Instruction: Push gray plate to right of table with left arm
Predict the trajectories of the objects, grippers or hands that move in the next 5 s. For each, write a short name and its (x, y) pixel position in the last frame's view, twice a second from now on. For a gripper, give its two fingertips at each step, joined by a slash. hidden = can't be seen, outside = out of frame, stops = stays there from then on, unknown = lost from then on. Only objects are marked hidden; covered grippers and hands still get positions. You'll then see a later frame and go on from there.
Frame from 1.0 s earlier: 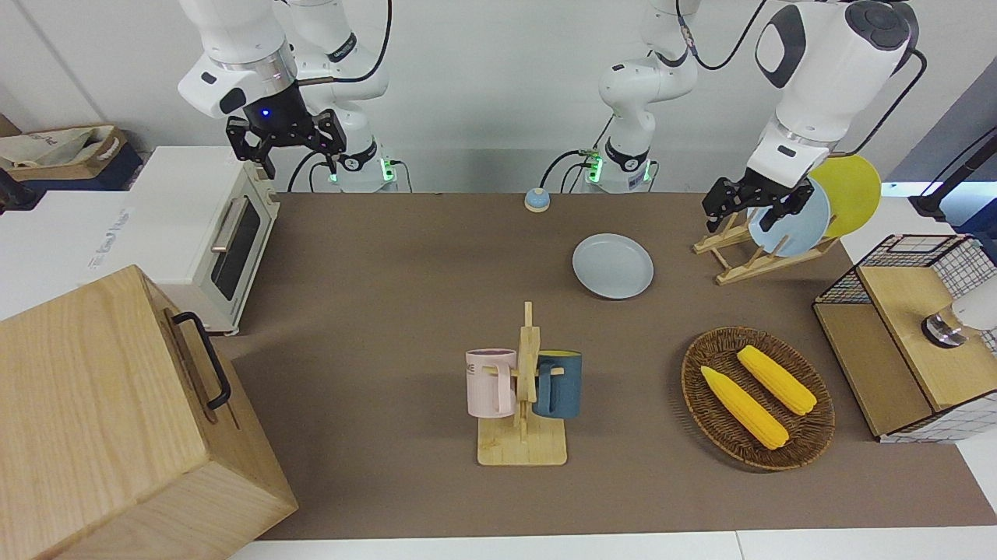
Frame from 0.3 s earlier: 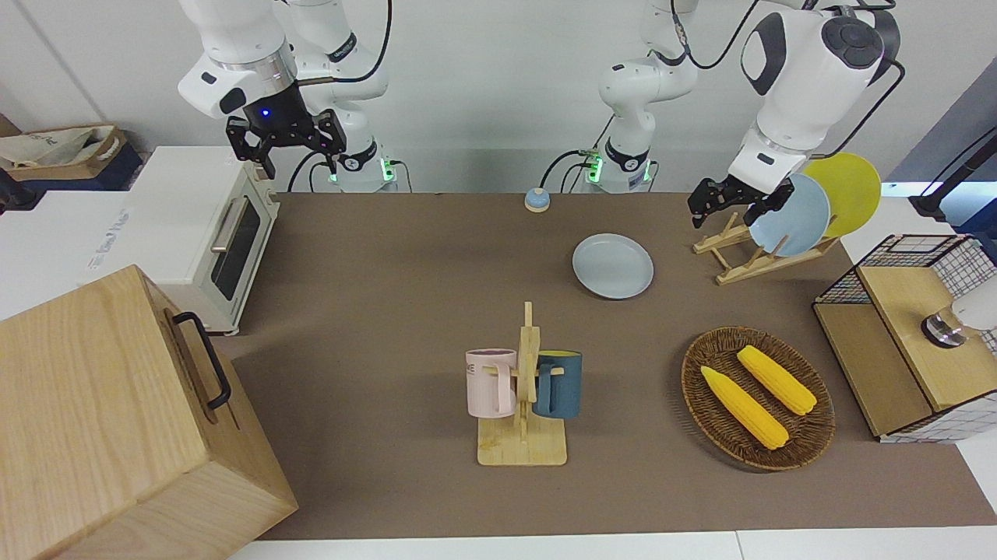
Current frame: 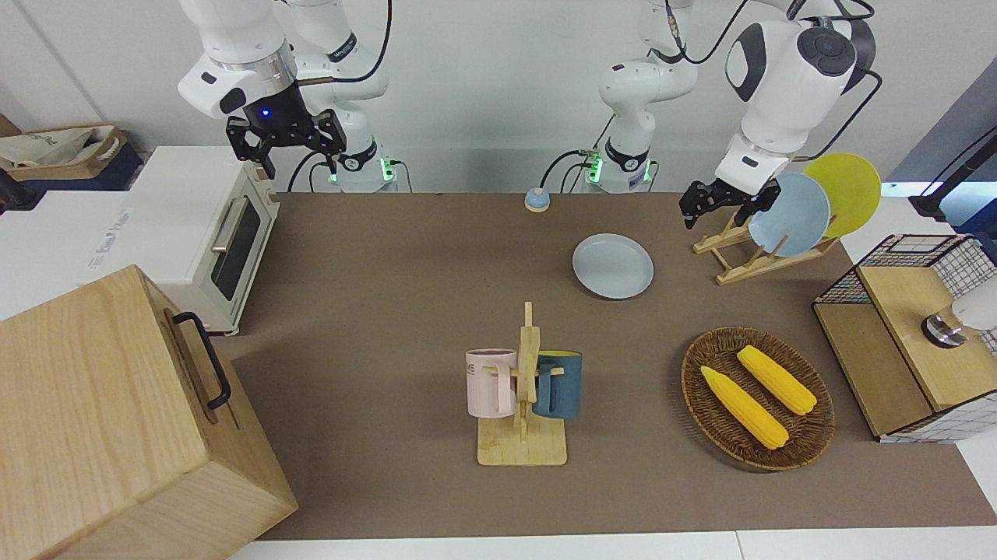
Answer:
gray plate: (612, 266) (612, 266) (612, 266) (612, 266) (612, 266) (612, 266) (611, 266) (590, 271) (539, 274) (483, 276) (435, 277)
right gripper: (689, 229)/(738, 226) (664, 242)/(709, 240) (648, 254)/(689, 252) (639, 256)/(678, 256) (636, 260)/(667, 260) (641, 265)/(656, 265) (643, 266)/(650, 266) (623, 270)/(629, 270) (572, 269)/(579, 269) (517, 267)/(523, 267) (469, 266)/(475, 266)

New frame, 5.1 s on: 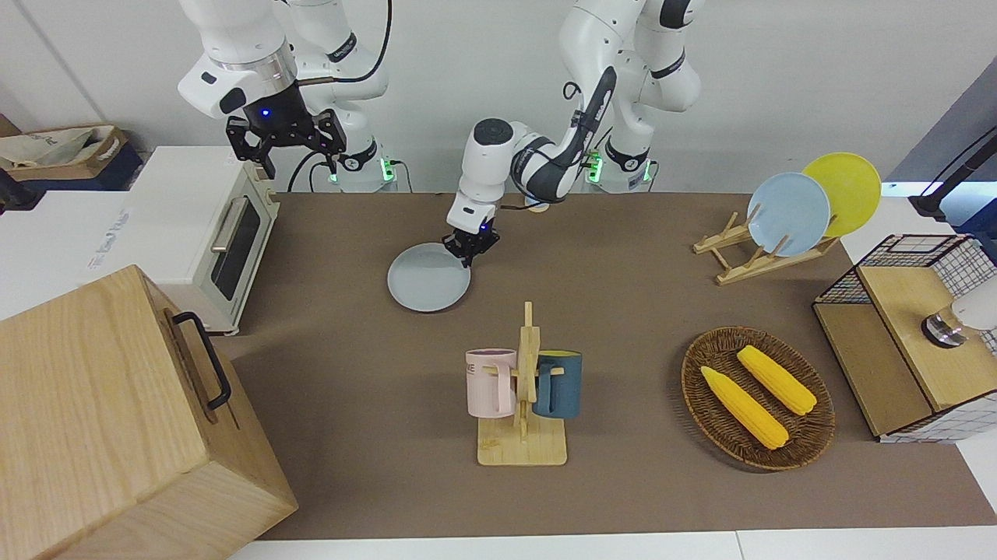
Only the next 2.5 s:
gray plate: (428, 277) (405, 283) stops
right gripper: (463, 266)/(469, 266) (439, 273)/(447, 272) (435, 279)/(464, 274) (454, 281)/(492, 274) (514, 266)/(558, 261) (624, 234)/(672, 232)

